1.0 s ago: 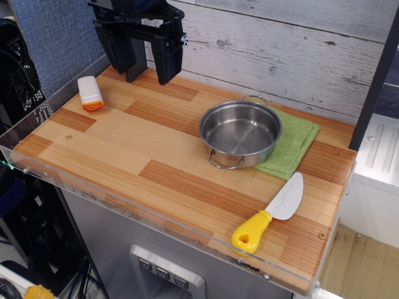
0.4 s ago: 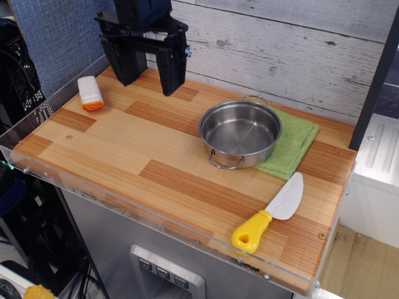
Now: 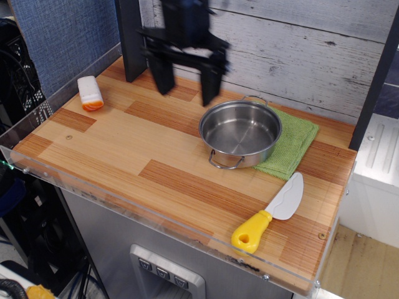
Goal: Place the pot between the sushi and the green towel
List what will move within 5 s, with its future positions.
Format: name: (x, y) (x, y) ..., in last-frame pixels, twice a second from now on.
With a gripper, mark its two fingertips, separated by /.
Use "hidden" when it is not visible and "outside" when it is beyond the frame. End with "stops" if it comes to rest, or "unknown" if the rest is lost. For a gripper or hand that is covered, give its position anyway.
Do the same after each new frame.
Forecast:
stainless steel pot: (240, 133) (239, 132) (234, 127) (235, 133) (237, 138) (197, 83) (130, 28) (115, 69) (136, 100) (140, 116) (144, 133)
black robot gripper: (165, 92)/(208, 103) (190, 123)/(230, 134) (187, 126)/(219, 135) (190, 129)/(209, 135) (192, 131)/(200, 135) (151, 79)/(160, 82) (87, 24)/(97, 27) (78, 65)/(87, 68) (97, 93)/(106, 96) (102, 112)/(111, 116) (107, 131)/(117, 135)

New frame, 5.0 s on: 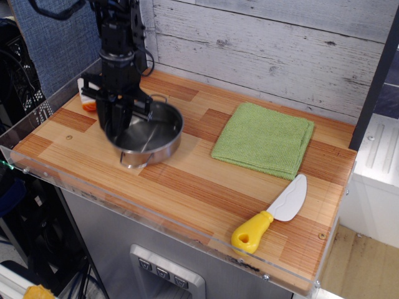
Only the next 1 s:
black robot gripper: (107, 131)/(117, 135) (98, 102)/(125, 109) (89, 76)/(129, 83)

